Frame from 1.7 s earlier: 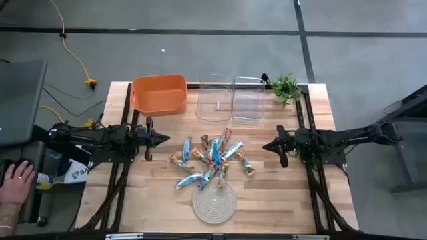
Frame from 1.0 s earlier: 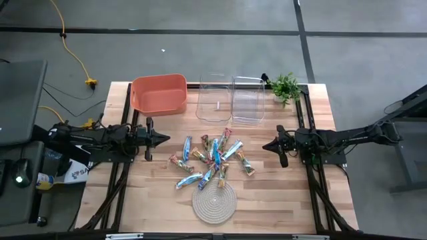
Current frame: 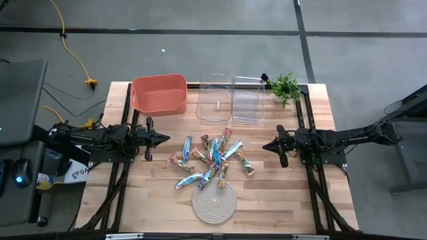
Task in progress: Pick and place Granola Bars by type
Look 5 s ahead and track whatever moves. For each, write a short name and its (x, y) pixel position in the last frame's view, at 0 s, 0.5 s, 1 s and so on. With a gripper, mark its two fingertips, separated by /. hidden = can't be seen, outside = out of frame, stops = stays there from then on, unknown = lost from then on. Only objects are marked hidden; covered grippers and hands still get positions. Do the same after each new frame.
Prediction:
robot's right gripper: (262, 148)/(262, 148) (262, 148)/(262, 148) (262, 148)/(262, 148) (262, 148)/(262, 147) (262, 148)/(262, 148) (261, 145)/(261, 145) (263, 136)/(263, 136) (263, 132)/(263, 132) (269, 116)/(269, 116) (259, 122)/(259, 122) (259, 142)/(259, 142)

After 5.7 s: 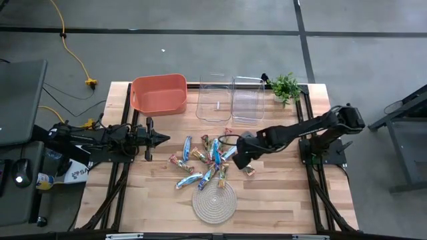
green and brown granola bar: (245, 163) (245, 163) (245, 163) (245, 163) (245, 163) (245, 163) (245, 163) (246, 163) (247, 162) (242, 155) (234, 133)
robot's right gripper: (240, 159)/(246, 156) (239, 157)/(246, 153) (226, 157)/(232, 152) (234, 153)/(241, 147) (241, 157)/(249, 151) (240, 159)/(247, 153) (238, 161)/(245, 155) (239, 159)/(245, 155) (241, 158)/(244, 156) (236, 152)/(238, 151) (229, 122)/(232, 121)

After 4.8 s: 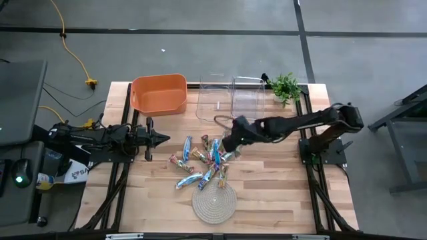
green and brown granola bar: (236, 147) (240, 113) (245, 100) (246, 102) (244, 102) stops
robot's right gripper: (229, 138)/(231, 137) (236, 102)/(239, 101) (245, 89)/(248, 89) (242, 98)/(245, 98) (243, 99)/(246, 98) (240, 100)/(247, 99) (238, 100)/(244, 99) (236, 98)/(242, 96) (227, 98)/(231, 94) (226, 133)/(228, 125) (233, 154)/(232, 146)

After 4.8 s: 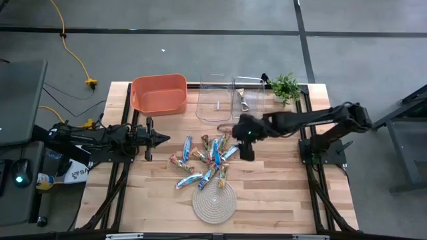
light blue granola bar: (232, 150) (232, 150) (232, 150) (232, 150) (232, 150) (232, 151) (232, 152) (220, 157) (201, 142) (200, 113) (221, 93)
robot's right gripper: (233, 147)/(233, 139) (231, 158)/(228, 150) (236, 151)/(232, 144) (235, 153)/(231, 146) (235, 154)/(232, 147) (236, 154)/(234, 149) (236, 154)/(236, 152) (220, 163)/(220, 161) (198, 148)/(198, 147) (195, 117)/(195, 114) (235, 91)/(238, 89)

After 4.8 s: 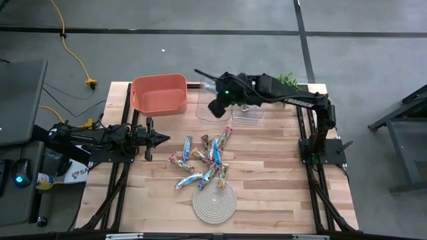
light blue granola bar: (214, 90) (232, 96) (245, 103) (245, 109) stops
robot's right gripper: (218, 96)/(220, 93) (250, 88)/(252, 87) (247, 97)/(249, 97) (243, 98)/(250, 96) (234, 83)/(240, 80) (225, 117)/(230, 113) (225, 138)/(231, 133) (222, 162)/(228, 157) (219, 174)/(226, 170) (217, 173)/(227, 169) (218, 176)/(228, 173)

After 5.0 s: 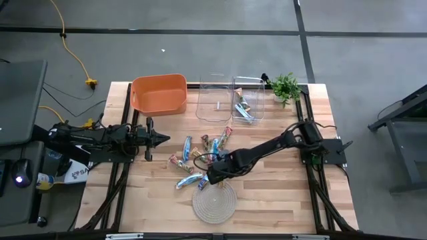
green and gold granola bar: (223, 175) (223, 175) (224, 175) (220, 170) (220, 147) (237, 105) (250, 95) (252, 102) stops
robot's right gripper: (218, 176)/(228, 173) (220, 177)/(228, 174) (222, 175)/(227, 174) (219, 168)/(222, 167) (212, 135)/(214, 135) (229, 88)/(231, 88) (248, 90)/(250, 89) (248, 101)/(250, 100) (238, 99)/(244, 97) (220, 89)/(225, 86) (211, 118)/(216, 113)

